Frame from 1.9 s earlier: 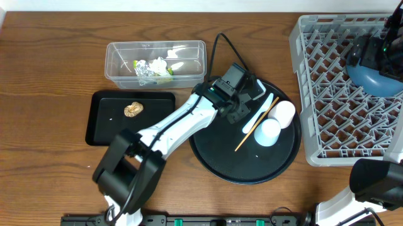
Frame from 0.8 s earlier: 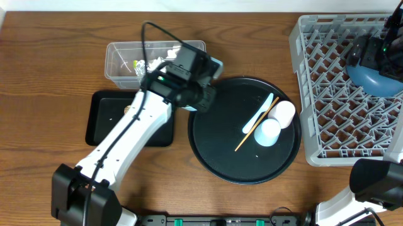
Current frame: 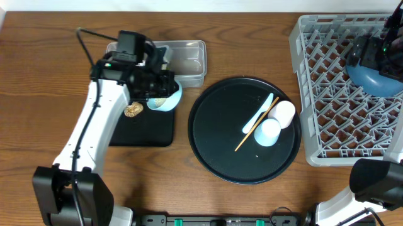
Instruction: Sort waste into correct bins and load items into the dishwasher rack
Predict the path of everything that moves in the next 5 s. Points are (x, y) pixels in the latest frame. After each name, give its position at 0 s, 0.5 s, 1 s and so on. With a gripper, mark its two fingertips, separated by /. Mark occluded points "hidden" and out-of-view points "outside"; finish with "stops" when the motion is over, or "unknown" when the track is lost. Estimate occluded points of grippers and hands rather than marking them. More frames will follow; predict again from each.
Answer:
light blue bowl: (164, 95) (150, 100) (154, 104) (154, 105) (153, 106) (153, 106) (149, 105) (148, 105) (146, 104) stops
white rice: (159, 99) (145, 104) (147, 109) (146, 113) (144, 117) (144, 120) (141, 122) (139, 124) stops
left gripper: (166, 85)/(167, 89) (157, 89)/(157, 92) (161, 93)/(161, 96) (157, 93)/(157, 97) (153, 94)/(153, 97) (151, 94)/(151, 98) (147, 92)/(147, 95) (145, 92)/(145, 95) (143, 91)/(143, 94) (141, 90)/(141, 93) (139, 90)/(139, 93)

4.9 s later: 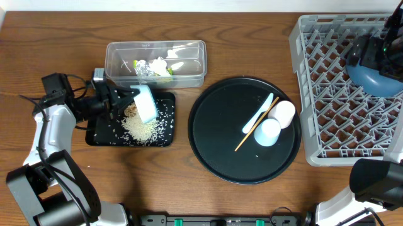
light blue bowl: (145, 104) (145, 103) (142, 100) (143, 99) (164, 103) (185, 107) (207, 100) hidden (227, 122) stops
left gripper: (139, 90)/(139, 93) (139, 89)/(139, 92) (136, 88)/(136, 91) (137, 87)/(137, 90) (164, 95)/(164, 99) (191, 103)/(191, 107) (216, 116)/(219, 120) (223, 124)/(230, 129) (208, 119)/(218, 131) (140, 110)/(147, 130) (116, 111)/(127, 132)
right gripper: (355, 44)/(349, 63) (355, 44)/(349, 63) (355, 44)/(349, 63) (355, 44)/(349, 63) (355, 44)/(349, 63) (355, 44)/(349, 63) (355, 44)/(349, 63) (355, 44)/(349, 63) (355, 44)/(349, 63) (355, 43)/(349, 62) (339, 44)/(334, 64)

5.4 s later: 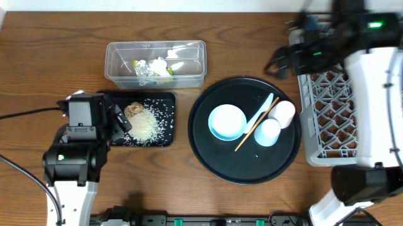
light blue bowl: (227, 122) (227, 122) (227, 122) hidden hidden (230, 117) (264, 94) (323, 75) (327, 60) (331, 58) (327, 57)
left gripper: (117, 109)/(128, 129) (97, 116)/(107, 130) (92, 117)/(101, 130) stops
right gripper: (275, 56)/(277, 75) (217, 105)/(228, 121) (208, 127)/(218, 140) (210, 131)/(220, 143) (213, 131)/(221, 141) (219, 125)/(222, 128) (258, 96)/(260, 99) (322, 69)/(322, 72) (332, 56)/(332, 59) (336, 52)/(335, 55) (331, 50)/(331, 54)

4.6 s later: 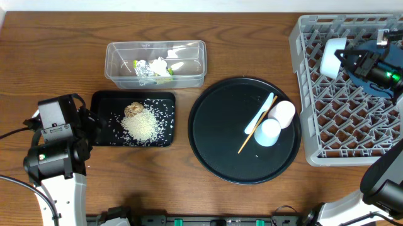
light blue bowl: (332, 58) (325, 56) (318, 55) (318, 53) (323, 52) (327, 55) (328, 64) (328, 64) (328, 64) (328, 64) hidden
left gripper: (92, 115)/(101, 129) (92, 115)/(101, 129) (92, 115)/(101, 129) (92, 115)/(101, 129) (93, 114)/(102, 128) (94, 112)/(103, 126) (94, 111)/(104, 126) (103, 107)/(116, 123) (134, 110)/(142, 128) (187, 121)/(186, 142) (189, 116)/(188, 137)
right gripper: (336, 51)/(336, 55) (330, 50)/(330, 53) (324, 49)/(324, 52) (323, 51)/(322, 54) (328, 54)/(326, 58) (338, 56)/(337, 62) (362, 62)/(366, 75) (314, 75)/(314, 94) (288, 79)/(285, 98) (286, 78)/(282, 98) (284, 81)/(279, 101)

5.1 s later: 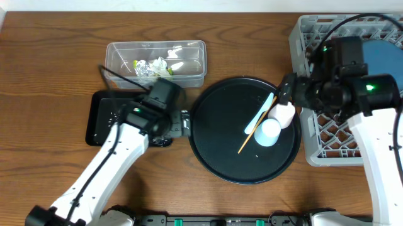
left gripper: (187, 114)/(186, 134) (153, 104)/(157, 124) (162, 104)/(165, 125) (211, 117)/(207, 138) (250, 126)/(250, 146) (261, 126)/(272, 143) (264, 127)/(281, 143) (265, 127)/(283, 143) (264, 126)/(282, 142) (262, 125)/(280, 141) (261, 124)/(279, 140)
right gripper: (283, 82)/(278, 102) (261, 94)/(259, 111) (263, 96)/(260, 114) (302, 76)/(296, 92) (340, 64)/(330, 80) (348, 66)/(338, 82) stops

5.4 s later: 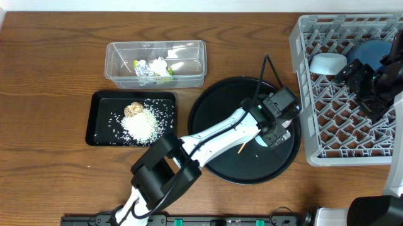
light blue cup: (268, 132) (268, 132) (268, 132) (268, 132) (268, 132) (268, 132) (266, 132) (263, 128) (247, 105) (226, 82) (207, 67)
left gripper: (261, 124)/(278, 140) (259, 124)/(277, 141) (259, 124)/(277, 141) (259, 124)/(277, 140) (260, 124)/(277, 139) (261, 124)/(277, 137) (260, 123)/(275, 136) (257, 119)/(273, 132) (246, 92)/(245, 107) (227, 66)/(214, 84) (206, 51)/(190, 71)
right gripper: (348, 66)/(338, 82) (348, 66)/(338, 82) (348, 66)/(338, 82) (348, 66)/(338, 82) (348, 66)/(338, 82) (348, 66)/(338, 82) (348, 66)/(338, 82) (348, 66)/(338, 82) (348, 66)/(338, 82) (332, 69)/(332, 89) (305, 73)/(322, 102)

